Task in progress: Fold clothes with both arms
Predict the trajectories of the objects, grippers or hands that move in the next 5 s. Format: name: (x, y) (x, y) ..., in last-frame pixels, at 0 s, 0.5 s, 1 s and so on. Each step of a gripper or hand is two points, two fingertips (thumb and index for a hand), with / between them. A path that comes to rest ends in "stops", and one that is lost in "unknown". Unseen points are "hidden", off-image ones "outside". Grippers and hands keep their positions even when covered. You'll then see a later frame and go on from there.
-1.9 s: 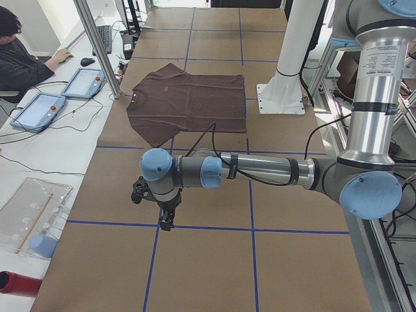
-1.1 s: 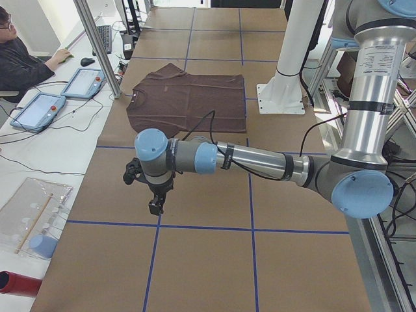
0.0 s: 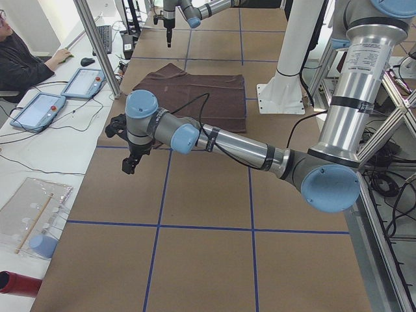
hand on the left: outside outside outside outside outside (32, 52)/(36, 51) (32, 55)/(36, 55) (32, 58)/(35, 59) (32, 60)/(35, 62) outside outside
hand on the right: (67, 50)/(73, 55) (67, 50)/(73, 55) (67, 50)/(73, 55) (67, 50)/(73, 55) (67, 50)/(73, 54) (65, 50)/(72, 54) (53, 52)/(59, 56) (41, 54)/(46, 58) (32, 56)/(37, 60) (34, 59)/(38, 65) (36, 60)/(39, 67)
robot's left gripper: (132, 172)/(147, 155) (130, 175)/(144, 158) (129, 175)/(144, 158) (129, 175)/(144, 158) (129, 175)/(144, 158) (129, 175)/(143, 158) (129, 176)/(143, 158) (128, 180)/(142, 162) (127, 182)/(142, 165) (125, 178)/(138, 160) (135, 153)/(143, 137)
robot's right gripper: (170, 47)/(170, 42) (168, 62)/(168, 55) (170, 66)/(171, 59) (171, 67)/(171, 61) (171, 66)/(171, 65) (170, 66)/(170, 66) (165, 68)/(165, 68) (165, 77)/(165, 77) (166, 81)/(166, 80) (166, 82)/(166, 77) (167, 68)/(169, 62)

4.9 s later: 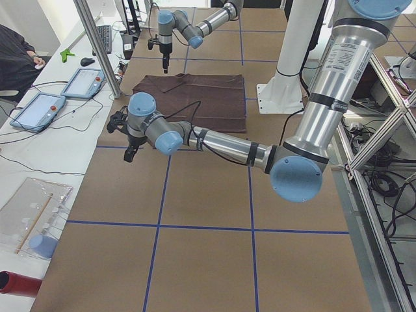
hand on the left: outside outside (25, 60)/(28, 63) (27, 63)/(31, 66) (29, 67)/(34, 70) stops
hand on the right: (36, 60)/(39, 67) (36, 60)/(39, 68) (36, 60)/(38, 67) outside outside outside (12, 32)/(18, 38) outside outside outside outside
robot's left gripper: (131, 159)/(140, 143) (144, 140)/(149, 126) (154, 145)/(156, 132) (155, 149)/(157, 135) (156, 151)/(159, 138) (157, 149)/(158, 139) (156, 141)/(156, 141) (150, 123)/(150, 123) (151, 106)/(151, 105) (157, 103)/(157, 102) (157, 106)/(157, 96)
robot's right gripper: (166, 73)/(168, 66) (172, 55)/(172, 48) stops

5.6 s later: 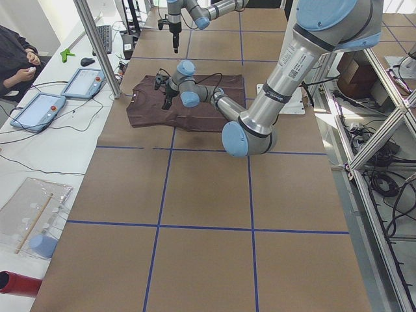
hand on the right: (30, 58)/(34, 64) (29, 62)/(35, 67) (31, 63)/(37, 67) (35, 61)/(41, 64) (39, 59)/(45, 61) (39, 59)/(45, 61) (39, 59)/(46, 62) (40, 60)/(46, 62) (41, 59)/(48, 61) (40, 60)/(45, 63) outside
robot's left gripper: (163, 108)/(165, 96) (177, 111)/(181, 99) (189, 113)/(192, 99) (190, 112)/(193, 99) (190, 112)/(193, 99) (190, 113)/(193, 99) (190, 112)/(193, 99) (190, 112)/(193, 99) (189, 113)/(192, 100) (191, 114)/(193, 101) (206, 116)/(205, 103)
robot's right gripper: (177, 54)/(178, 47) (199, 65)/(201, 59) (223, 73)/(225, 66) (234, 77)/(236, 69) (240, 79)/(242, 71) (241, 79)/(243, 72) (241, 79)/(242, 74) (241, 78)/(242, 75) (241, 76)/(241, 76) (240, 74)/(240, 74) (239, 73)/(239, 73)

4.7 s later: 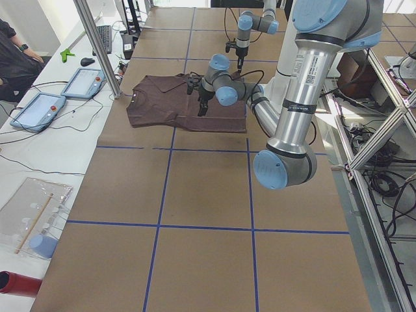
robot's left gripper: (198, 116)/(199, 102) (211, 118)/(209, 104) (231, 127)/(227, 114) (248, 132)/(242, 121) (249, 134)/(243, 124) (248, 134)/(244, 126) (248, 134)/(245, 129) (247, 131)/(246, 130) (246, 126)/(246, 126) (253, 109)/(253, 109) (268, 95)/(268, 95)
robot's right gripper: (239, 73)/(239, 73) (239, 72)/(239, 72) (239, 72)/(239, 72) (239, 73)/(239, 73) (238, 73)/(238, 73) (238, 72)/(238, 72) (238, 72)/(238, 72) (238, 72)/(238, 72) (238, 71)/(238, 71) (241, 64)/(241, 64) (251, 53)/(251, 53)

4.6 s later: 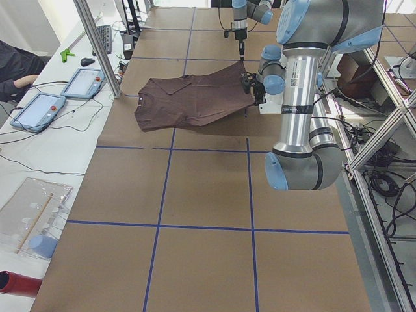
dark brown T-shirt: (194, 99) (194, 101) (194, 102) (191, 103) (187, 104) (183, 105) (183, 104) (182, 104) (182, 104) (182, 106) (182, 108)
robot's left gripper: (256, 106)/(256, 106) (268, 95)/(268, 95) (245, 91)/(245, 91) (213, 98)/(213, 98) (187, 109)/(187, 109) (173, 122)/(173, 122) (168, 124)/(168, 124) (166, 123)/(166, 123) (164, 125)/(164, 125) (163, 125)/(163, 125) (163, 128)/(164, 119)
robot's right gripper: (242, 62)/(242, 62) (250, 53)/(250, 53) (225, 51)/(225, 51) (199, 51)/(199, 51) (181, 57)/(181, 57) (173, 58)/(173, 58) (167, 62)/(167, 61) (162, 64)/(162, 64) (159, 65)/(159, 65) (159, 66)/(159, 66) (159, 69)/(161, 67)

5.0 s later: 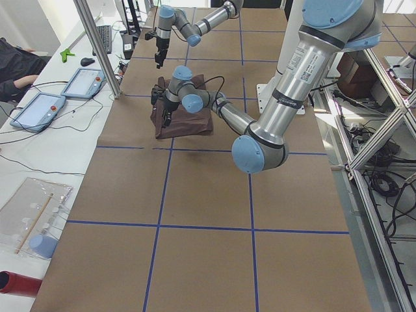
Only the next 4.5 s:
dark brown T-shirt: (182, 108) (182, 108) (182, 108) (182, 108) (182, 108) (187, 105) (200, 96) (213, 88) (219, 84) (219, 84)
robot's left gripper: (163, 127)/(164, 118) (163, 125)/(164, 112) (164, 120)/(165, 107) (164, 118)/(165, 105) (164, 117)/(165, 104) (164, 116)/(165, 103) (164, 115)/(165, 103) (165, 114)/(166, 101) (177, 111)/(176, 97) (217, 109)/(211, 97)
robot's right gripper: (159, 69)/(161, 67) (173, 73)/(177, 69) (194, 76)/(197, 70) (201, 80)/(203, 74) (201, 80)/(203, 75) (202, 78)/(202, 78) (212, 71)/(212, 71) (245, 61)/(245, 60) (255, 59)/(256, 54) (237, 53)/(239, 49)

